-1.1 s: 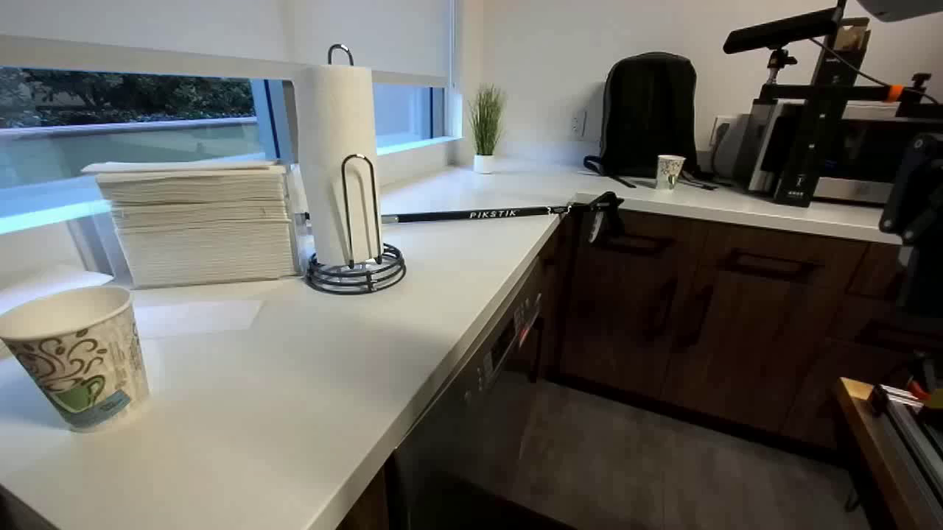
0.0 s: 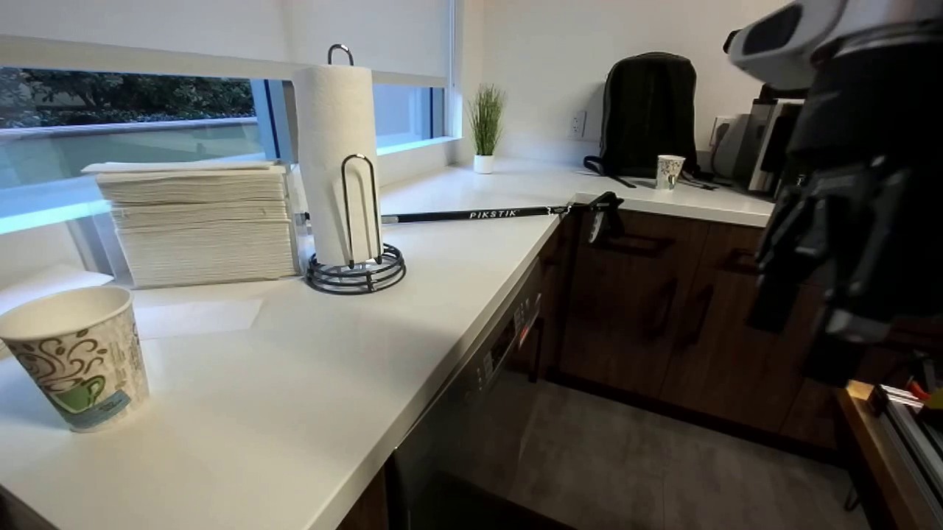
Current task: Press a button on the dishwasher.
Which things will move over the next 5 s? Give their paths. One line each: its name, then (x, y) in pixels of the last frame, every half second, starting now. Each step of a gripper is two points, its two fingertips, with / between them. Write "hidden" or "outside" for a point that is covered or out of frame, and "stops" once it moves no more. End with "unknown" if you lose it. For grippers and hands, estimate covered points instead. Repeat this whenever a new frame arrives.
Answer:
gripper: (763, 327)/(819, 374) (615, 366)/(603, 409) (541, 394)/(524, 428) (502, 397)/(497, 404) (487, 399)/(487, 400) (485, 404)/(485, 404) (477, 400)/(477, 400) stops

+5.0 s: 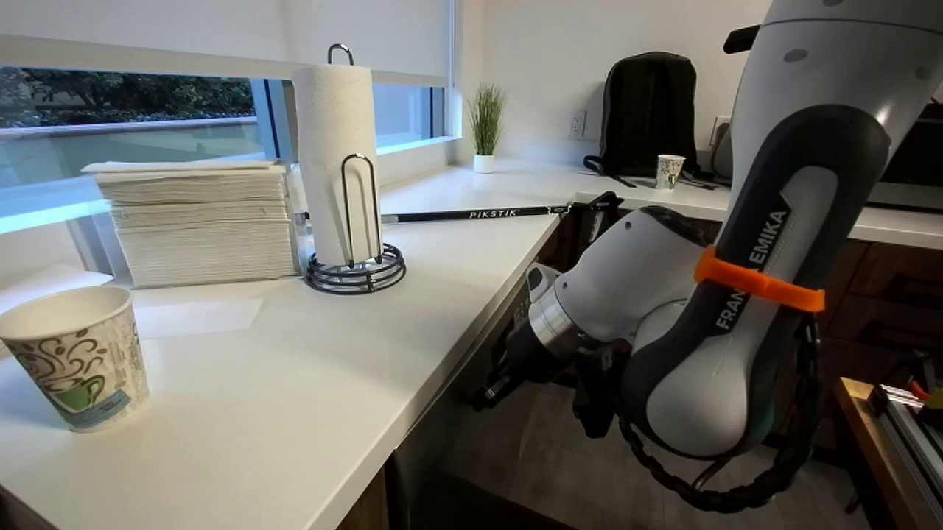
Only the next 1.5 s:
gripper: (475, 405)/(474, 405) (532, 391)/(531, 391) (573, 352)/(555, 371) (592, 200)/(545, 198)

